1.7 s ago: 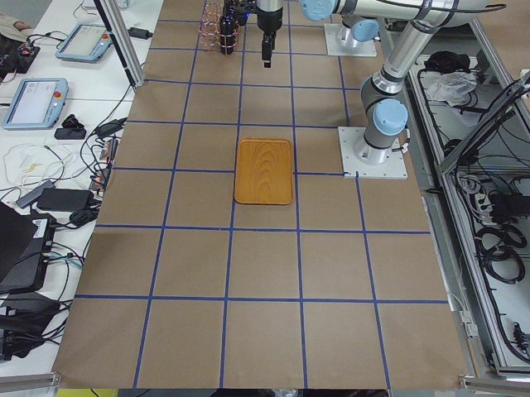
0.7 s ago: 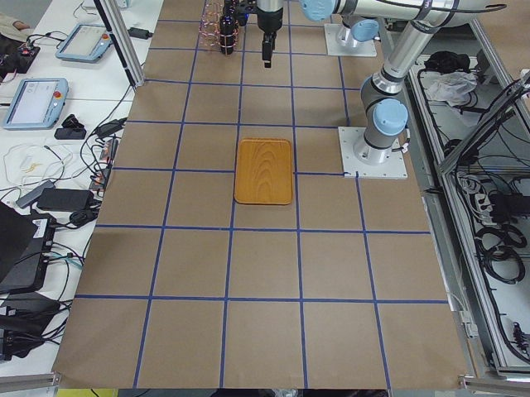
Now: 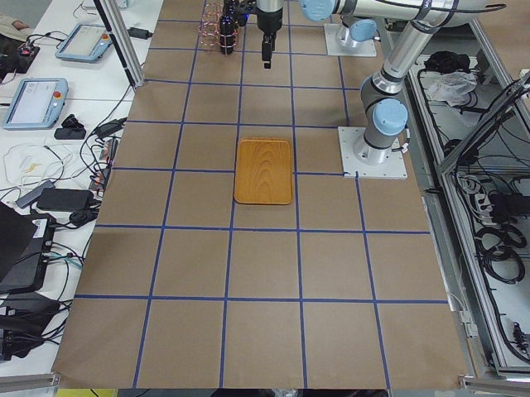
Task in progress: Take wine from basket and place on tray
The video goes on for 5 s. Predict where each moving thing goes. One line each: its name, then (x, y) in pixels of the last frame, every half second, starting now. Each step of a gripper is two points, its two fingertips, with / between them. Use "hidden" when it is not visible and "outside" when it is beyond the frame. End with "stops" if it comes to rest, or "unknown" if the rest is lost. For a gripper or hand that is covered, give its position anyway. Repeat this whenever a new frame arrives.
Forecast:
dark wine bottle: (230, 24) (230, 24) (230, 24) (230, 18) (231, 11) (234, 12) (248, 37) (252, 54) (250, 64) (248, 74) (247, 74)
robot's left gripper: (268, 69)/(272, 53) (268, 70)/(272, 54) (268, 70)/(271, 54) (268, 70)/(271, 54) (268, 70)/(272, 54) (268, 70)/(271, 54) (267, 71)/(270, 56) (264, 78)/(268, 62) stops
robot's right gripper: outside outside (232, 3)/outside (233, 2)/outside outside outside (260, 12)/(260, 8) (254, 40)/(255, 36) (252, 48)/(254, 43) (251, 49)/(255, 37) (244, 19)/(246, 7)

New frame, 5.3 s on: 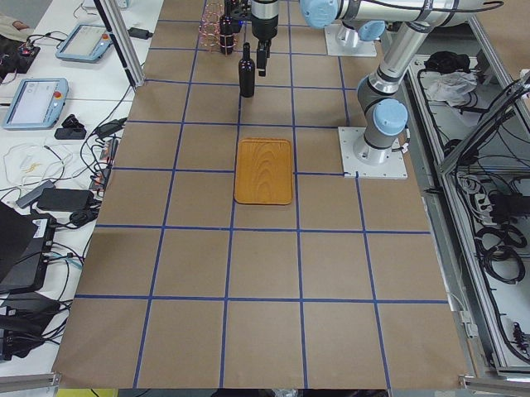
robot's left gripper: (260, 72)/(264, 56) (254, 56)/(260, 42) (251, 46)/(259, 31) (244, 48)/(252, 35) (239, 54)/(248, 41) (238, 59)/(247, 47) (240, 61)/(248, 51) (243, 61)/(249, 53) (242, 60)/(248, 51) (241, 60)/(249, 50) (243, 59)/(246, 55)

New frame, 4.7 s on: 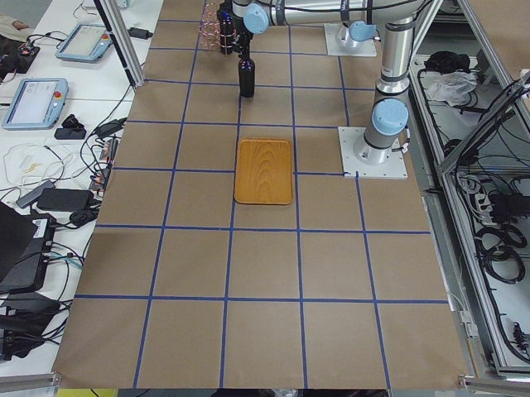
dark wine bottle: (247, 74) (247, 74) (247, 74) (247, 74) (247, 74) (246, 77) (245, 81) (246, 108) (249, 127) (254, 141) (258, 152)
robot's left gripper: (242, 59)/(247, 54) (243, 59)/(246, 55) (243, 60)/(247, 56) (242, 61)/(249, 53) (242, 61)/(249, 54) (244, 58)/(248, 54) (242, 62)/(246, 58) (238, 90)/(242, 85) (248, 118)/(251, 112) (252, 136)/(255, 129) (252, 138)/(255, 132)

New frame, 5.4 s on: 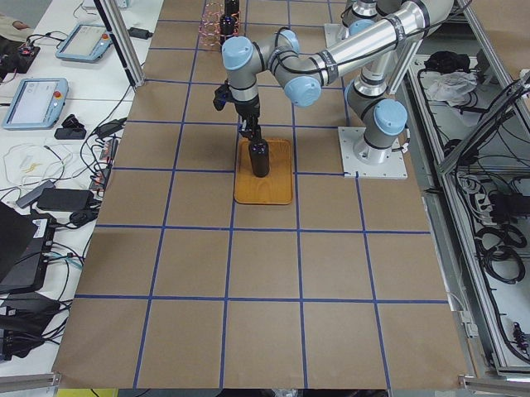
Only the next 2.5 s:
robot's left gripper: (252, 140)/(256, 129) (253, 128)/(257, 109) (254, 95)/(256, 77) (257, 71)/(259, 56) (260, 60)/(263, 45) (262, 58)/(266, 42)

